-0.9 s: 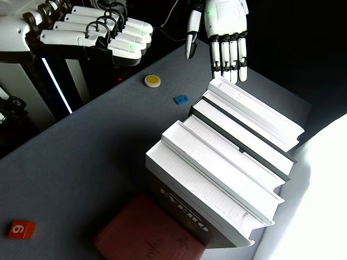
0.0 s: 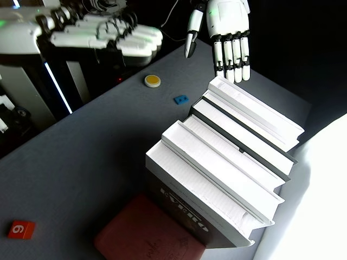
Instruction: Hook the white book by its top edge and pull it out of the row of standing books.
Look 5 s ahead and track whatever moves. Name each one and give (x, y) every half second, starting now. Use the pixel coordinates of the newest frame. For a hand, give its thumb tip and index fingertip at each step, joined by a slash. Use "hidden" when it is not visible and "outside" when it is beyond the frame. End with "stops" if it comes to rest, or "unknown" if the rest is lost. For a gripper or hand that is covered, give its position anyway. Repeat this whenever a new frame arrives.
white hardcover book: (210, 187) (210, 187) (210, 187) (209, 187) (208, 186) (202, 181) (188, 168) (176, 156) (168, 150) (165, 152) (163, 156)
left robot hand: (110, 38)/(161, 35) (112, 69)/(171, 75) (123, 94)/(182, 104) (131, 105)/(187, 117) (132, 110)/(186, 123) (124, 108)/(176, 121) (102, 97)/(151, 107) (89, 89)/(135, 95) (82, 87)/(126, 91) (81, 95)/(122, 101) (82, 105)/(118, 114)

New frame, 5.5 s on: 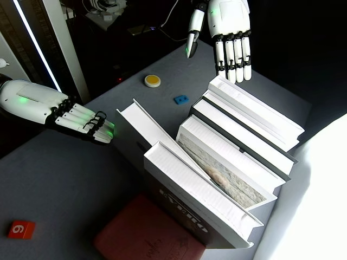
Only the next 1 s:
left robot hand: (83, 115)/(114, 127) (76, 101)/(110, 113) (69, 87)/(106, 99)

